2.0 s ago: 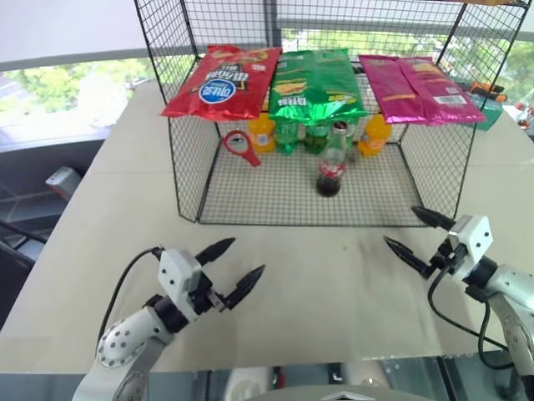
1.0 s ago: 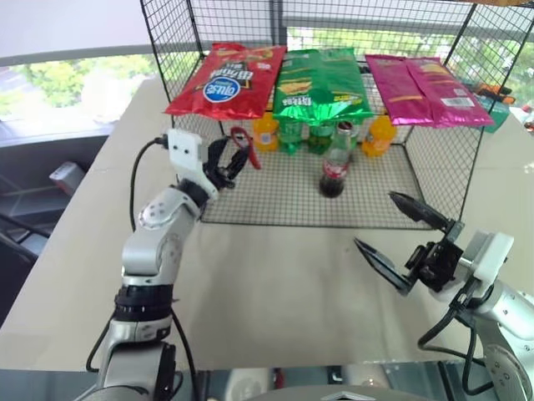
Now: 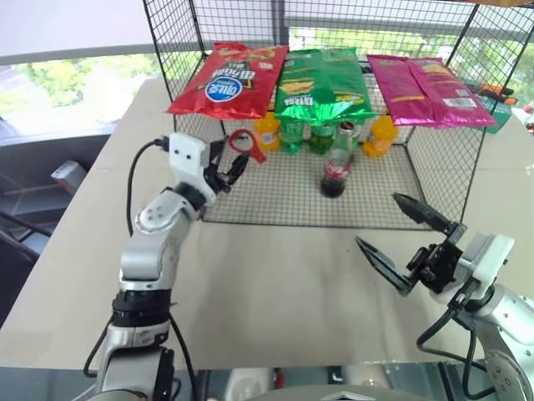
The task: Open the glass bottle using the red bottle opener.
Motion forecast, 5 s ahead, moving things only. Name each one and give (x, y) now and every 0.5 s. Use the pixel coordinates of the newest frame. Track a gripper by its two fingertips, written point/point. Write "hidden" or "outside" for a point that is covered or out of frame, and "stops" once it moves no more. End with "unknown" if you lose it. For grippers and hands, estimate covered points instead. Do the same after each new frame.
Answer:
red bottle opener: (246, 145) (259, 156) (277, 173) (291, 187) (300, 205) (322, 227) (365, 236) (373, 231) (386, 237) stops
glass cola bottle: (336, 162) (336, 162) (335, 161) (335, 161) (334, 161) (335, 160) (338, 161) (339, 161) (340, 162) (334, 180) (313, 221)
red metal bottle cap: (345, 126) (345, 126) (344, 126) (343, 125) (342, 125) (343, 124) (347, 124) (348, 124) (351, 125) (346, 145) (320, 190)
left gripper: (226, 139)/(249, 151) (244, 148)/(263, 156) (268, 162)/(278, 169) (286, 173)/(290, 179) (296, 181)/(299, 195) (293, 174)/(302, 199) (293, 159)/(319, 183) (321, 145)/(346, 171) (337, 140)/(361, 160) (338, 155)/(356, 173) (318, 196)/(334, 221)
right gripper: (392, 193)/(355, 236) (372, 193)/(342, 233) (345, 192)/(323, 227) (317, 193)/(305, 223) (307, 211)/(298, 229) (317, 232)/(311, 240) (359, 237)/(353, 244) (367, 232)/(361, 238) (380, 238)/(374, 243) (385, 240)/(379, 246) (384, 240)/(378, 246)

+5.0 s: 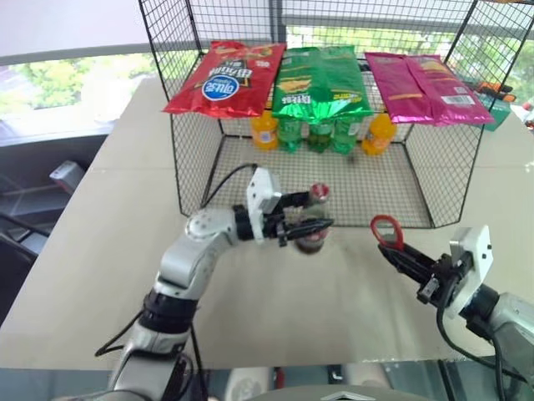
red bottle opener: (390, 239) (386, 238) (379, 236) (352, 197) (337, 196) (325, 195) (303, 218) (305, 212) (325, 193) stops
glass cola bottle: (313, 221) (314, 219) (313, 219) (313, 220) (310, 223) (305, 221) (300, 227) (304, 224) (306, 224) stops
red metal bottle cap: (320, 190) (320, 185) (317, 186) (316, 188) (312, 192) (307, 190) (297, 206) (301, 201) (309, 191) stops
left gripper: (318, 196)/(334, 221) (311, 187)/(331, 225) (324, 179)/(339, 219) (325, 184)/(335, 206) (321, 189)/(331, 208) (314, 187)/(324, 206) (323, 195)/(331, 232) (322, 186)/(332, 228) (321, 180)/(336, 216) (305, 185)/(322, 223) (308, 195)/(318, 213)
right gripper: (384, 240)/(378, 246) (380, 239)/(375, 245) (373, 236)/(367, 242) (352, 191)/(344, 201) (337, 184)/(332, 198) (325, 184)/(322, 200) (300, 200)/(300, 217) (305, 195)/(304, 212) (325, 179)/(323, 196) stops

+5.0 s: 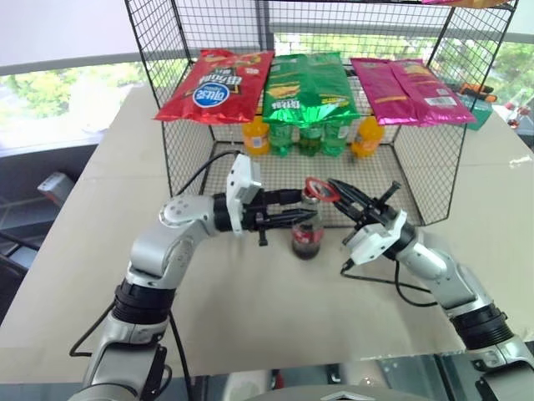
red bottle opener: (329, 192) (327, 196) (326, 197) (327, 197) (326, 195) (320, 191) (363, 195) (376, 266) (375, 267) (373, 265) (378, 267)
red metal bottle cap: (310, 193) (312, 195) (311, 195) (312, 195) (313, 195) (312, 193) hidden hidden hidden hidden (227, 176)
left gripper: (308, 195)/(318, 213) (309, 196)/(319, 216) (308, 196)/(318, 216) (308, 197)/(318, 216) (309, 197)/(320, 216) (313, 199)/(324, 218) (312, 202)/(325, 223) (307, 203)/(320, 223) (310, 200)/(325, 238) (296, 200)/(314, 231) (220, 212)/(244, 227)
right gripper: (329, 179)/(326, 196) (325, 185)/(323, 200) (324, 185)/(322, 201) (325, 184)/(323, 200) (324, 181)/(324, 198) (317, 177)/(321, 193) (364, 191)/(356, 200) (380, 264)/(350, 282) (387, 233)/(360, 259) (384, 217)/(354, 244) (413, 226)/(383, 255)

